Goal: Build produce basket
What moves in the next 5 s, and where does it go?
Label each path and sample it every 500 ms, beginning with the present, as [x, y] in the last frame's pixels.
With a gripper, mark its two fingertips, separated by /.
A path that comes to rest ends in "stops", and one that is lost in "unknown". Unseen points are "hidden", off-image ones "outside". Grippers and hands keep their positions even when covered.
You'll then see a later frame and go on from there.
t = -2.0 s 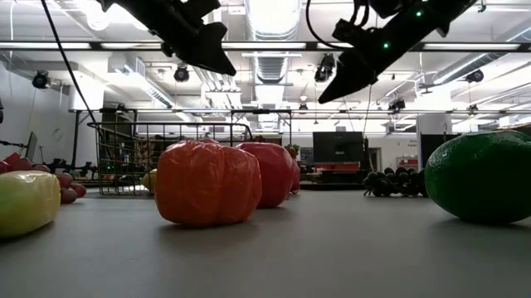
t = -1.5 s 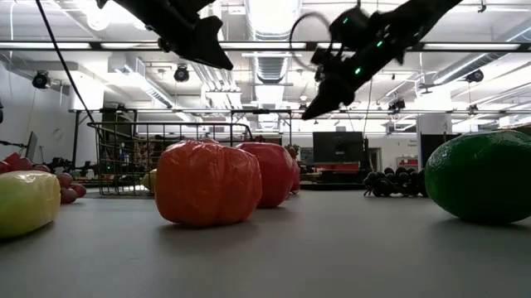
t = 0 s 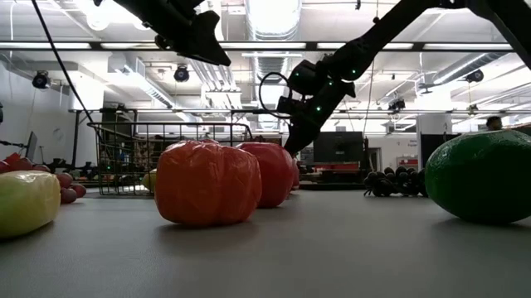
pink dragon fruit: [280, 172] [280, 172] [286, 171] [276, 172] [278, 172] [279, 172] [278, 172] [281, 172] [290, 171] [287, 172] [285, 172]
robot's right gripper: [284, 163]/[285, 163] [284, 163]/[286, 163] [296, 148]/[297, 155] [298, 142]/[295, 143] [301, 155]/[286, 143] [292, 170]/[277, 157] [289, 176]/[276, 164] [288, 175]/[278, 165] [303, 150]/[297, 152] [296, 150]/[293, 148] [296, 153]/[287, 144]

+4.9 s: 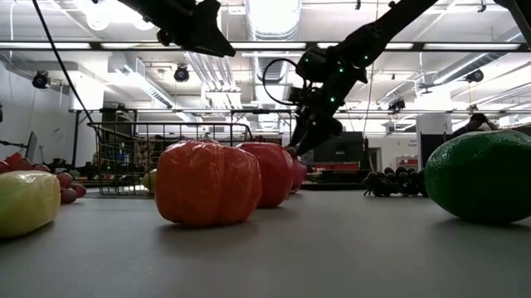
pink dragon fruit: [285, 172] [285, 172] [280, 171] [284, 154] [288, 136] [291, 117] [293, 95] [294, 81] stops
robot's left gripper: [222, 54]/[231, 53] [222, 54]/[231, 53] [222, 54]/[231, 53] [223, 52]/[232, 51] [224, 49]/[233, 48] [239, 34]/[246, 28] [260, 16]/[263, 5] [273, 34]/[282, 19] [281, 47]/[289, 40] [284, 42]/[285, 42] [284, 42]/[284, 42]
robot's right gripper: [297, 153]/[291, 146] [293, 172]/[281, 159] [290, 191]/[283, 179] [295, 170]/[292, 164] [302, 129]/[297, 142] [307, 106]/[302, 122] [307, 80]/[302, 97] [303, 75]/[299, 92] [303, 75]/[299, 92] [303, 69]/[298, 93] [304, 66]/[299, 93]

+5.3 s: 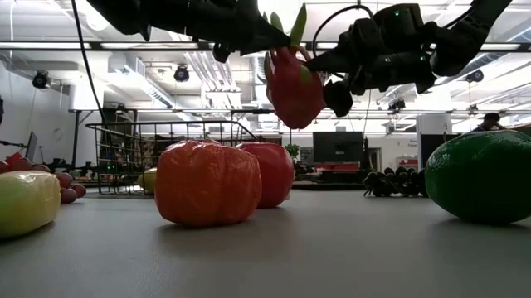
pink dragon fruit: [295, 80] [295, 81] [226, 78] [169, 82] [161, 109] [152, 137] [144, 157] [149, 159] [155, 167] stops
robot's left gripper: [284, 43]/[284, 43] [284, 43]/[284, 43] [263, 43]/[263, 42] [175, 61]/[175, 61] [166, 98]/[166, 98] [165, 102]/[167, 102] [162, 101]/[168, 102] [163, 75]/[170, 75] [177, 78]/[183, 77] [191, 68]/[196, 67] [194, 63]/[200, 61]
robot's right gripper: [304, 67]/[299, 93] [304, 69]/[299, 95] [312, 45]/[307, 77] [324, 42]/[320, 73] [313, 78]/[312, 106] [311, 80]/[310, 108] [311, 81]/[310, 109] [311, 78]/[310, 109] [315, 76]/[309, 109] [305, 87]/[292, 114] [285, 133]/[275, 149]

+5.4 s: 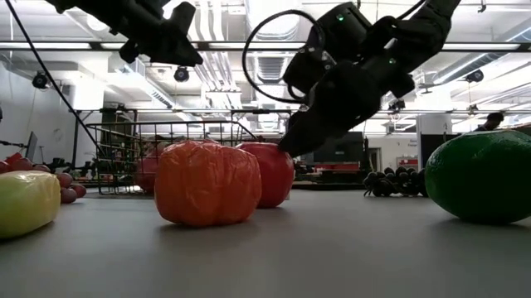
red apple: [261, 175] [257, 175] [270, 142] [247, 94] [227, 111] [225, 132] [221, 142] [221, 147] [218, 147] [213, 151] [207, 159]
robot's left gripper: [194, 63]/[199, 61] [193, 67]/[198, 65] [192, 59]/[196, 59] [187, 68]/[192, 67] [180, 51]/[184, 50] [182, 50]/[186, 48] [183, 47]/[187, 45] stops
robot's right gripper: [277, 151]/[266, 163] [263, 156]/[258, 164] [275, 119]/[272, 131] [244, 51]/[253, 63] [222, 104]/[237, 112] [219, 116]/[235, 125] [216, 132]/[233, 139] [214, 130]/[234, 139] [220, 113]/[232, 117] [222, 126]/[222, 126] [223, 134]/[223, 134]

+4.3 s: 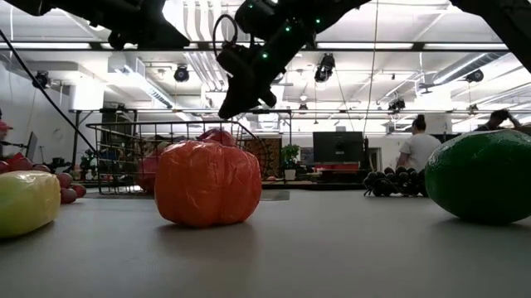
red apple: [217, 147] [207, 159] hidden hidden hidden hidden hidden hidden hidden hidden hidden
robot's left gripper: [183, 45]/[187, 43] [183, 45]/[187, 43] [183, 45]/[187, 43] [183, 46]/[187, 45] [198, 20]/[198, 13] [211, 31]/[209, 22] [143, 91]/[138, 85] [52, 134]/[35, 127] [91, 163]/[29, 150] [113, 178]/[56, 171] [92, 139]/[21, 113]
robot's right gripper: [223, 117]/[225, 118] [221, 136]/[221, 136] [219, 119]/[219, 119] [251, 85]/[251, 85] [283, 74]/[283, 74] [294, 66]/[294, 66] stops

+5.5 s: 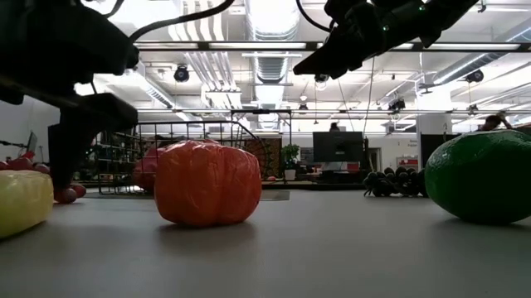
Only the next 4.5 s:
yellow banana: [15, 204] [26, 205] [73, 123] [187, 42] [183, 70] [178, 98] [172, 115] [165, 124] [159, 133] [156, 137]
robot's left gripper: [57, 181]/outside [65, 190]/[11, 190] [89, 129]/[70, 124] [187, 47]/[180, 48] [186, 84]/[184, 87] [174, 92]/[174, 98] [165, 105]/[165, 111] [163, 107]/[162, 113] [162, 106]/[162, 116] [168, 97]/[167, 107]

